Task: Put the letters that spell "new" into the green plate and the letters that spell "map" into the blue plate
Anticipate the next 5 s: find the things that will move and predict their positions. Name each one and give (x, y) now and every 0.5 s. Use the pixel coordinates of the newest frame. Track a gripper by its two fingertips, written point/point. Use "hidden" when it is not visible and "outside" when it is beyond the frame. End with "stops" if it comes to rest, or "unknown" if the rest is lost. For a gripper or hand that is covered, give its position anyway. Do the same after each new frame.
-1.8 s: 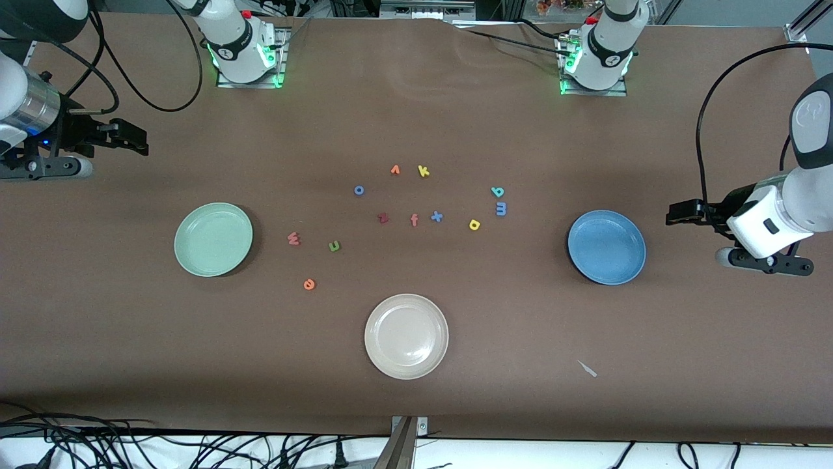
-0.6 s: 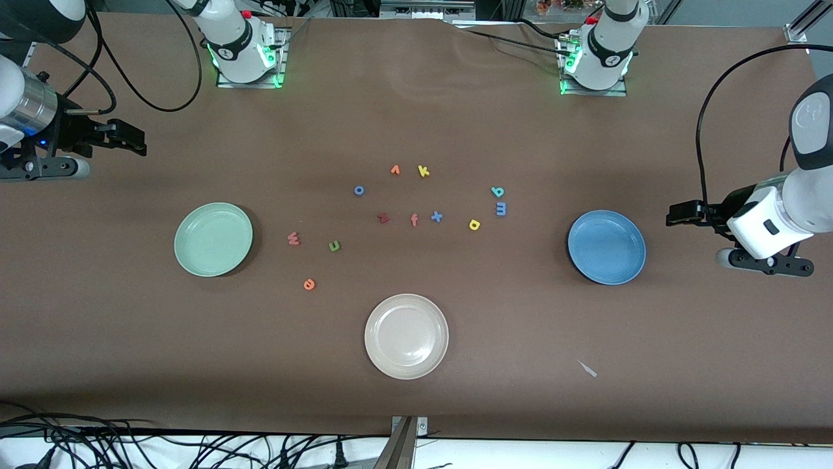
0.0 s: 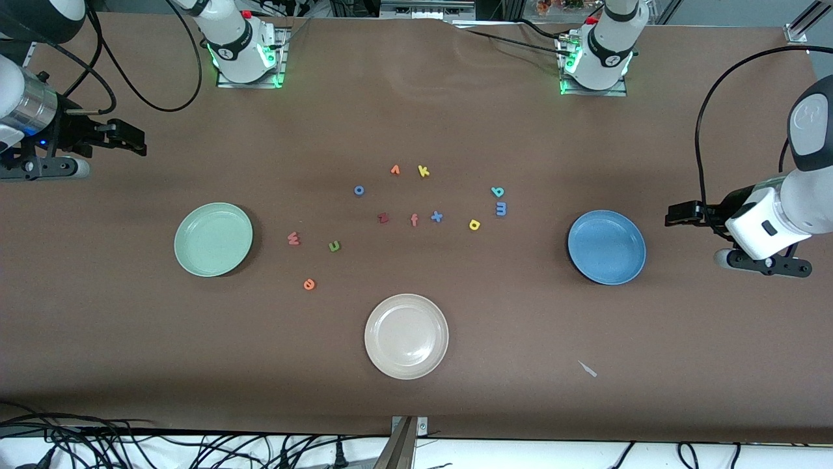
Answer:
robot's left gripper: (668, 221)/(713, 228) (667, 221)/(712, 228) (666, 221)/(711, 228) (666, 221)/(711, 228) (666, 221)/(711, 228) (665, 221)/(710, 228) (665, 221)/(710, 229) (665, 222)/(710, 229) (638, 218)/(682, 224) (567, 206)/(608, 210) (511, 210)/(547, 209)
robot's right gripper: (94, 154)/(143, 152) (94, 154)/(143, 152) (94, 154)/(143, 152) (94, 154)/(143, 152) (94, 154)/(143, 152) (92, 159)/(142, 157) (92, 159)/(142, 157) (92, 159)/(142, 157) (97, 161)/(146, 159) (110, 170)/(159, 166) (170, 195)/(217, 186)

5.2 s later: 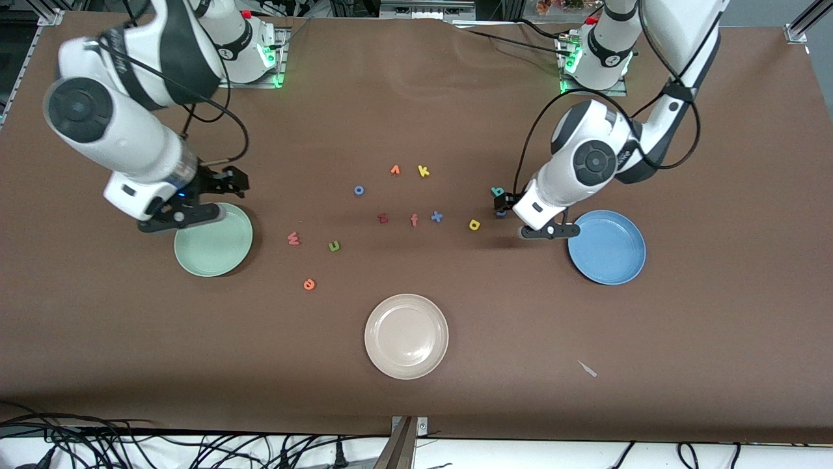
red letter w: (293, 238) (293, 238) (293, 238) hidden hidden hidden hidden (277, 248) hidden (217, 253) hidden
blue letter m: (501, 208) hidden hidden hidden hidden hidden hidden hidden (590, 229) hidden (590, 229)
robot's left gripper: (501, 208)/(536, 208) (481, 206)/(514, 204) (476, 207)/(508, 205) (481, 207)/(512, 206) (486, 208)/(506, 207) (491, 209)/(502, 208) (541, 204)/(554, 203) (600, 222)/(613, 222) (586, 231)/(607, 231) (532, 208)/(567, 205) (491, 193)/(521, 187)
robot's right gripper: (196, 204)/(240, 195) (234, 228)/(273, 218) (256, 244)/(292, 235) (272, 243)/(306, 234) (278, 243)/(308, 235) (283, 243)/(304, 237) (289, 242)/(298, 240) (276, 245)/(286, 243) (234, 247)/(244, 246) (202, 248)/(220, 246) (222, 248)/(257, 246)

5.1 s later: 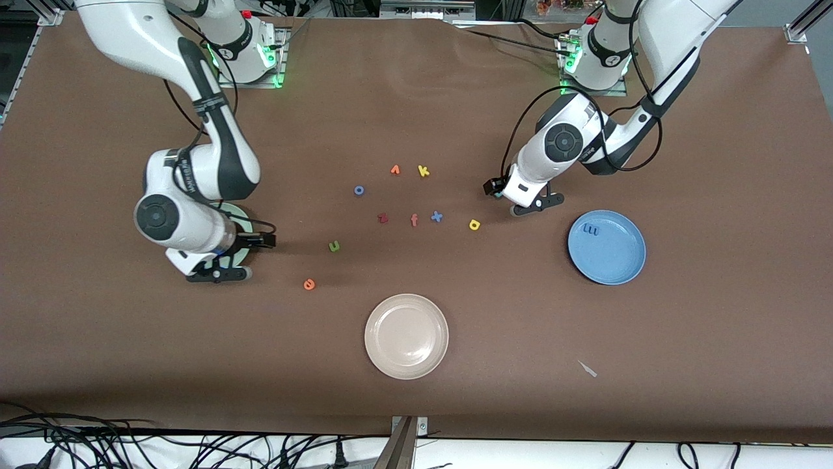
green letter n: (335, 245) (335, 245) (335, 245) hidden hidden hidden (318, 249) (310, 249) hidden hidden hidden
teal letter p: (497, 191) hidden hidden hidden hidden hidden hidden hidden hidden hidden (618, 237)
robot's left gripper: (491, 192)/(520, 184) (485, 200)/(511, 186) (484, 199)/(506, 184) (485, 197)/(503, 185) (487, 196)/(499, 187) (489, 195)/(497, 190) (519, 212)/(528, 207) (591, 228)/(601, 224) (609, 234)/(621, 232) (575, 234)/(605, 226) (489, 221)/(520, 207)
robot's right gripper: (231, 246)/(267, 245) (279, 245)/(314, 245) (305, 247)/(339, 245) (316, 246)/(346, 243) (322, 246)/(341, 244) (327, 246)/(337, 246) (323, 249)/(333, 249) (275, 241)/(286, 240) (230, 241)/(241, 241) (195, 243)/(214, 243) (210, 247)/(246, 247)

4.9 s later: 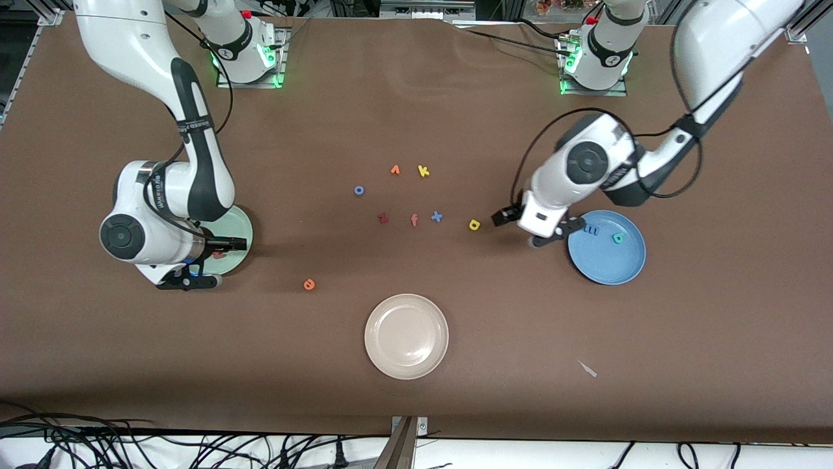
yellow letter a: (474, 224) (474, 224) hidden hidden hidden hidden hidden hidden hidden (600, 254) (600, 254)
robot's left gripper: (497, 221)/(528, 208) (469, 226)/(496, 209) (465, 231)/(489, 215) (465, 231)/(484, 218) (466, 228)/(476, 221) (467, 228)/(475, 222) (513, 234)/(523, 228) (586, 245)/(596, 241) (593, 252)/(608, 247) (615, 268)/(652, 257) (659, 249)/(705, 241)
robot's right gripper: (205, 247)/(241, 246) (249, 249)/(285, 253) (279, 262)/(312, 270) (290, 269)/(323, 276) (293, 273)/(324, 280) (293, 277)/(321, 284) (297, 281)/(316, 285) (303, 283)/(312, 286) (290, 274)/(301, 276) (242, 249)/(253, 249) (220, 239)/(231, 237)

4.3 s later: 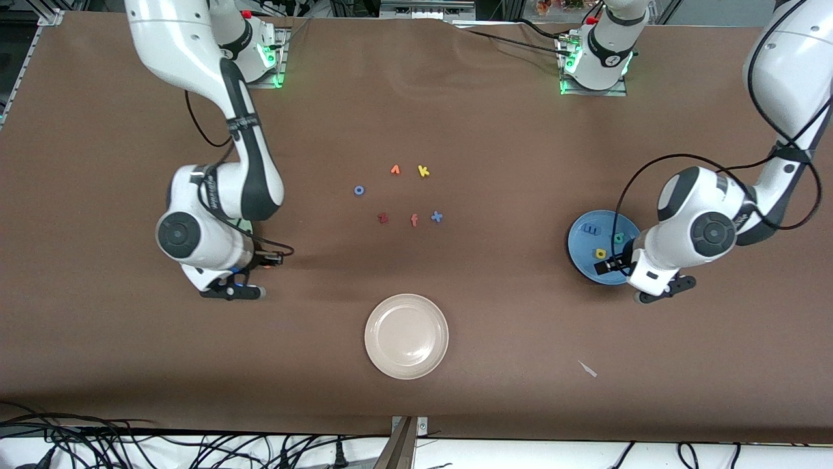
robot's left gripper: (600, 267)/(628, 258) (645, 259)/(688, 248) (677, 235)/(728, 233) (693, 230)/(740, 228) (692, 241)/(740, 241) (684, 232)/(732, 234) (685, 232)/(734, 235) (687, 233)/(737, 235) (690, 231)/(740, 234) stops
robot's right gripper: (262, 261)/(273, 262) (225, 239)/(235, 238) (211, 239)/(230, 236) (204, 238)/(240, 232) (195, 226)/(235, 217) (188, 223)/(230, 211) (158, 209)/(204, 196) (96, 178)/(147, 169) (89, 164)/(138, 156) stops

